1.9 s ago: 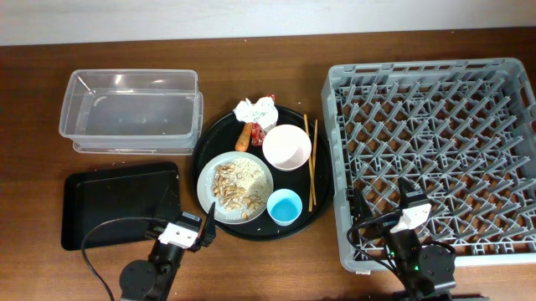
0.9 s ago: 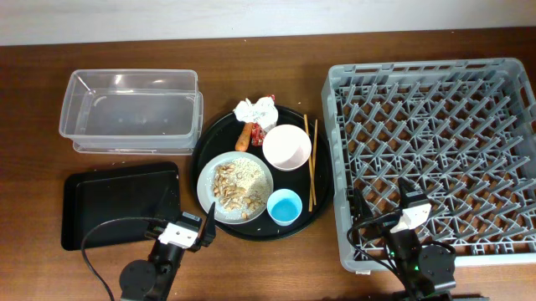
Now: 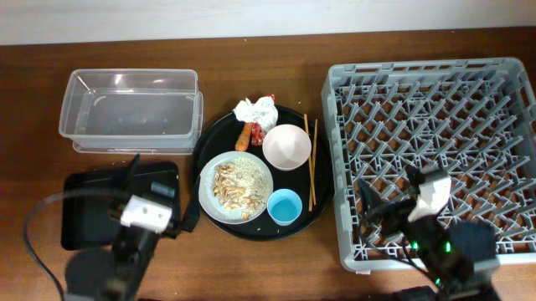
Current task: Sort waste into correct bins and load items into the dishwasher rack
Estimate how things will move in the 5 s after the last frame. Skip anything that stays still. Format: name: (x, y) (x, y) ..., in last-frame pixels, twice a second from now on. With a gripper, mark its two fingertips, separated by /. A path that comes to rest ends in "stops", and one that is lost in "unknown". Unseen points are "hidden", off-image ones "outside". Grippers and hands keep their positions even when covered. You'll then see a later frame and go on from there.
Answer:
blue cup: (284, 207) (284, 207) (284, 207) (272, 188) (261, 169) (250, 150) (252, 141) (251, 140) (251, 141) (253, 145) (285, 155)
robot's left gripper: (141, 154)/(197, 175) (216, 134)/(250, 162) (257, 186)/(284, 208) (251, 195)/(275, 205) (266, 204)/(266, 204) (234, 149)/(234, 149) (239, 138)/(239, 138) (237, 138)/(237, 138) (237, 140)/(237, 140) (247, 147)/(247, 147) (246, 145)/(252, 149)
robot's right gripper: (358, 179)/(401, 168) (326, 166)/(359, 157) (341, 164)/(379, 169) (345, 162)/(384, 170) (345, 165)/(383, 173) (326, 156)/(357, 156) (282, 165)/(295, 139) (262, 162)/(273, 130) (274, 151)/(288, 121) (261, 169)/(268, 136) (268, 160)/(272, 139)

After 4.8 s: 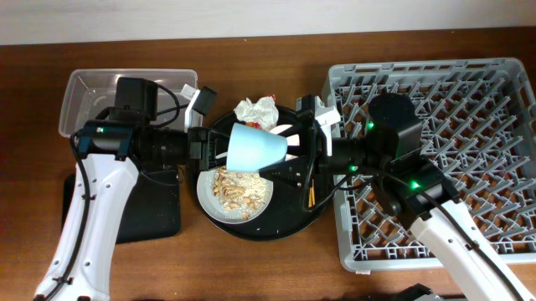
blue cup: (256, 149) (329, 165) (401, 182) (443, 190) (440, 188) (438, 186) (438, 186) hidden hidden hidden (438, 186)
pink bowl: (286, 147) (286, 147) (286, 147) (286, 147) (286, 147) (286, 147) (286, 147) (292, 143) (319, 121) hidden (445, 100)
robot's left gripper: (250, 148)/(251, 149) (230, 140)/(241, 142) (223, 140)/(238, 142) (223, 141)/(238, 142) (223, 142)/(238, 143) (200, 138)/(228, 135) (98, 154)/(152, 138) (95, 157)/(149, 140) stops
robot's right gripper: (261, 166)/(265, 142) (338, 134)/(352, 125) (440, 174)/(460, 190) (438, 188)/(458, 204) (425, 152)/(457, 176) (321, 153)/(352, 150) (305, 150)/(320, 151) (308, 154)/(310, 154) (316, 128)/(316, 128) (429, 101)/(429, 101) (452, 104)/(452, 104)

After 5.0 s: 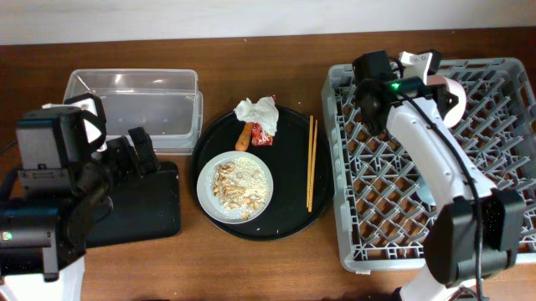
pink bowl: (445, 100) (435, 110) hidden (398, 131) stops
wooden chopstick: (309, 161) (309, 161) (309, 161) (309, 161) (309, 161) (308, 162) (305, 161) (327, 144) (356, 137) (354, 169) (354, 176)
wooden chopstick: (313, 166) (313, 166) (313, 166) (313, 166) (313, 166) (314, 166) (319, 166) (327, 166) (327, 166) (327, 166) (318, 167)
robot's right gripper: (452, 104)/(452, 104) (437, 111)/(437, 111) (380, 129)/(416, 116) (306, 147)/(322, 147) (302, 158)/(319, 158) (300, 160)/(312, 159) (306, 166)/(307, 166) (309, 124)/(310, 124) (352, 138)/(358, 137) (304, 153)/(319, 149) (313, 166)/(328, 163)

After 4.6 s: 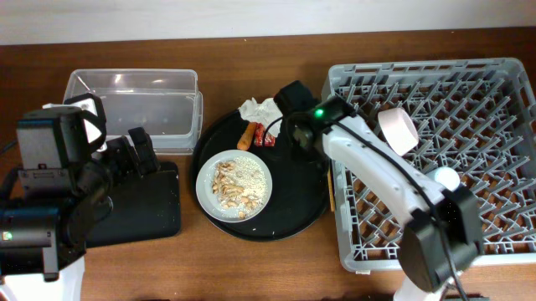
wooden chopstick: (327, 166) (316, 167) (308, 168) (305, 169) (304, 169) (305, 167) (315, 149) (352, 123) (353, 147) (355, 171) (355, 182)
robot's right gripper: (308, 155)/(319, 152) (313, 168)/(328, 165) (305, 170)/(309, 169) (308, 143)/(308, 143) (304, 155)/(321, 152) (307, 174)/(309, 173) (310, 141)/(310, 141) (346, 141)/(350, 141) (334, 135)/(349, 133) (283, 172)/(323, 150) (372, 170)/(426, 151)

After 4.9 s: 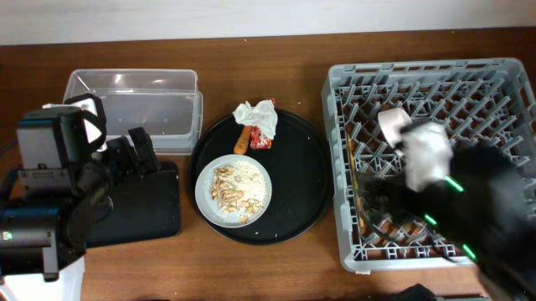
crumpled white napkin: (256, 117) (256, 117) (256, 117) (256, 117) (256, 117) (256, 117) (256, 117) (258, 117) (260, 117) (254, 109) (221, 103)
robot's left gripper: (95, 158)/(149, 140) (95, 158)/(149, 141) (95, 158)/(149, 141) (95, 158)/(149, 141) (97, 124)/(149, 106) (188, 109)/(232, 103) (248, 113)/(276, 116) (241, 118)/(266, 122) (229, 110)/(251, 112) (244, 119)/(244, 119) (185, 81)/(185, 81)
robot's right gripper: (353, 173)/(403, 155) (387, 184)/(437, 177) (365, 190)/(408, 182) (362, 188)/(404, 179) stops

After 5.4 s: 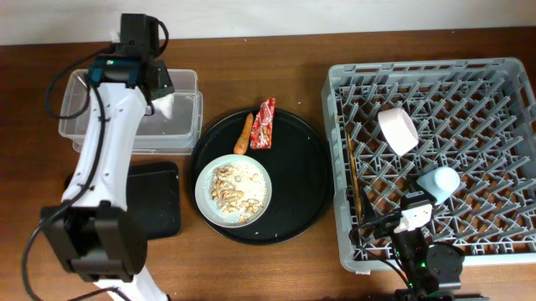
crumpled white napkin: (161, 102) hidden (171, 116) (171, 116) hidden hidden (173, 116) (173, 116) hidden (173, 116) (173, 116)
red wrapper: (263, 125) (263, 125) (263, 125) (255, 124) (212, 120) (170, 115) (153, 114) (153, 114) (153, 114) hidden (153, 114)
carrot: (244, 135) (244, 135) hidden hidden hidden (244, 135) (244, 135) (244, 135) (221, 104) (192, 128) (137, 201)
robot's left gripper: (138, 92)/(152, 88) (221, 107)/(244, 106) (261, 122)/(281, 128) (267, 134)/(267, 134) (187, 92)/(187, 92) (170, 106)/(195, 102) (236, 141)/(255, 144) (238, 144)/(254, 147) (218, 109)/(226, 110) (179, 137)/(188, 137) (132, 210)/(143, 201)

